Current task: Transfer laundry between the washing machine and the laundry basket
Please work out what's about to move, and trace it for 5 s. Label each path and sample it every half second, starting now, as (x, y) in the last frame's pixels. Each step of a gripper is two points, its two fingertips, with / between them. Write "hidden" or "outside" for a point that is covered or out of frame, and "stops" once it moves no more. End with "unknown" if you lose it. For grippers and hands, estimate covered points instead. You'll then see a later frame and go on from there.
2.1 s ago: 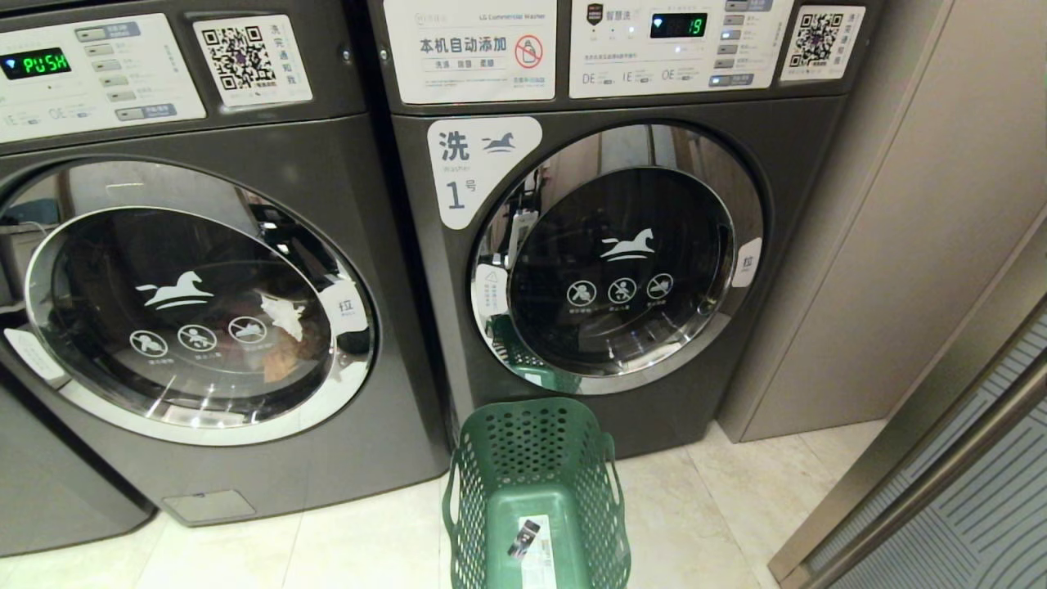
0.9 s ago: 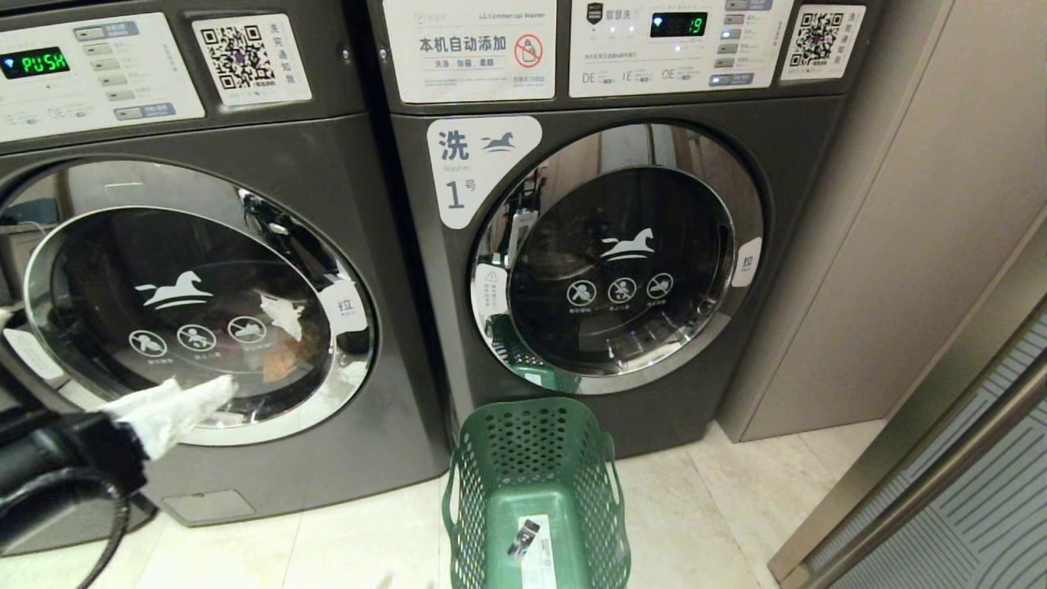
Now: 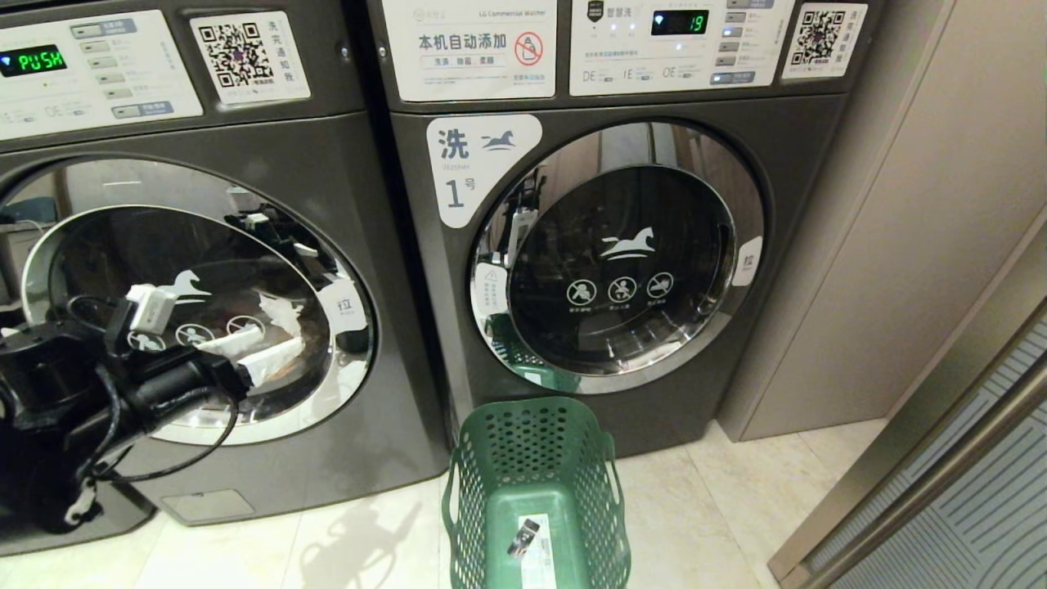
robot's left gripper: (259, 339)/(302, 351) (279, 329)/(320, 343) (311, 323)/(350, 338) (320, 319)/(359, 333) (327, 313)/(364, 327) (336, 315)/(368, 331) (336, 310)/(366, 325) (342, 312)/(369, 329) (341, 320)/(365, 338) stops

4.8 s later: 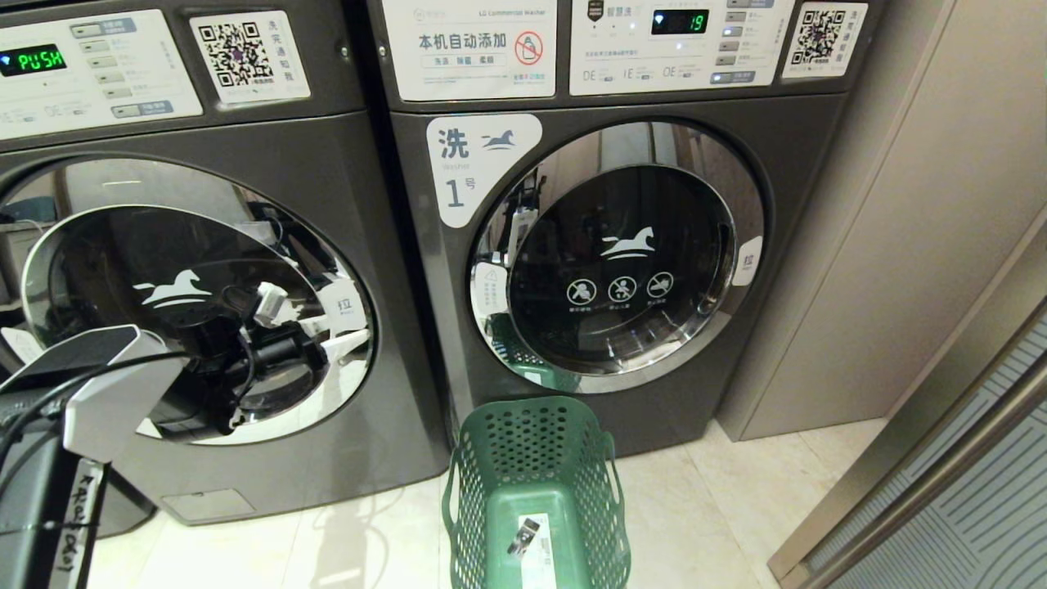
round glass washing machine door: (183, 303) (183, 303) (183, 303) (183, 303) (178, 306) (174, 309) (170, 312) (165, 316) (128, 348) (80, 407) (36, 448)
robot's left gripper: (343, 317)/(366, 337) (353, 314)/(374, 336) (363, 318)/(376, 346) (366, 321)/(375, 352) (366, 330)/(372, 364) (347, 330)/(356, 362) (297, 327)/(304, 361) (243, 318)/(252, 348) outside outside outside

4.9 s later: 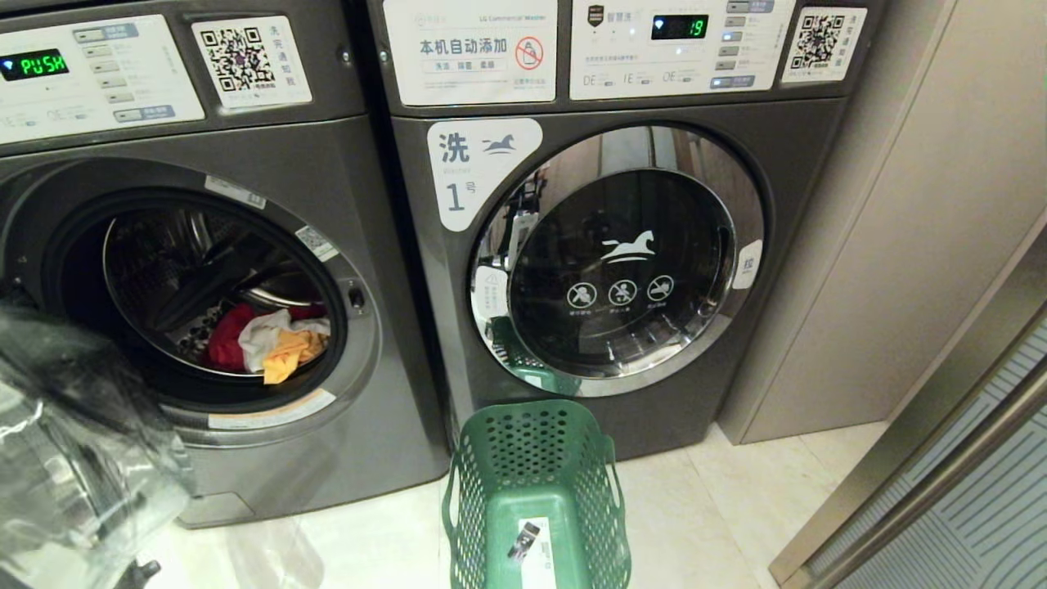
round glass washing machine door: (39, 445) (29, 456) (18, 467) (9, 474) (4, 467) (3, 454) stops
robot's left gripper: outside outside outside outside outside outside (8, 449)/(14, 449) outside outside outside outside

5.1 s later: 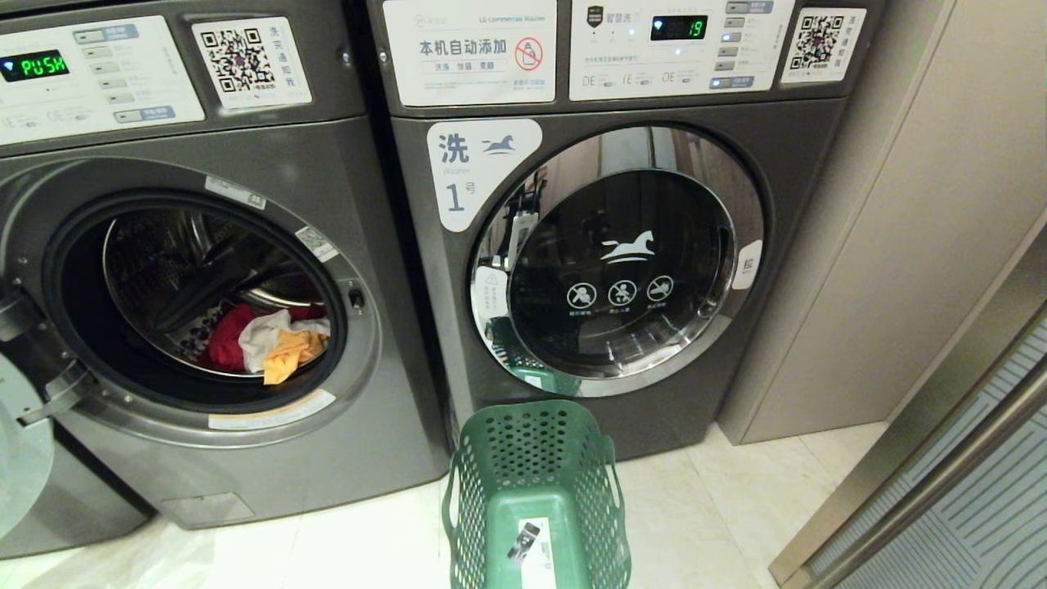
round glass washing machine door: (3, 450) (3, 450) (3, 450) (3, 450) (3, 450) (3, 450) (3, 450) (5, 451) (10, 456) (22, 453) (38, 444)

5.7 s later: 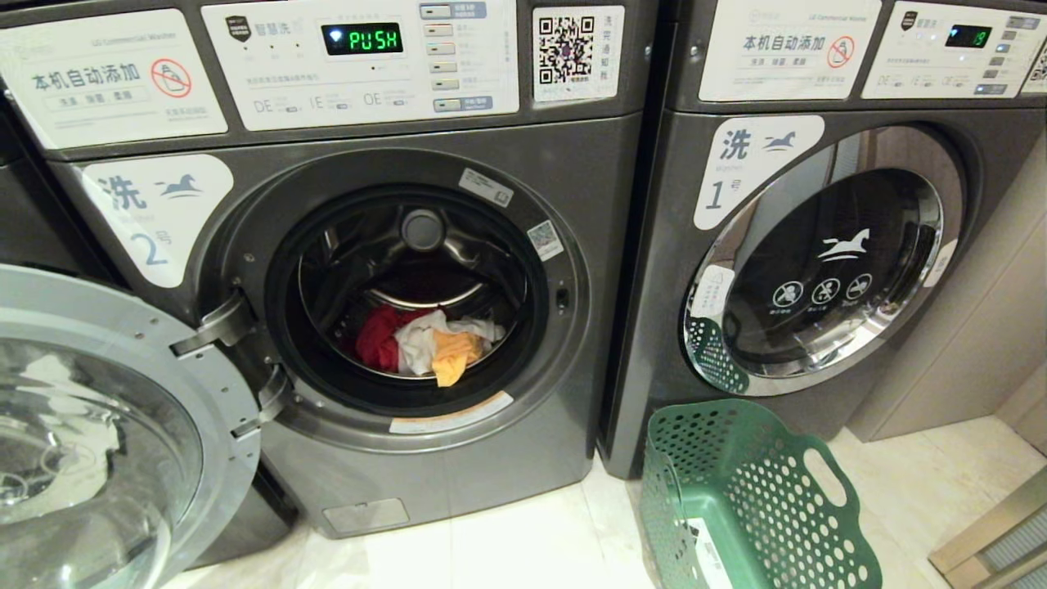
round glass washing machine door: (59, 432) (59, 432) (59, 432) (89, 415) (129, 392) (167, 370) stops

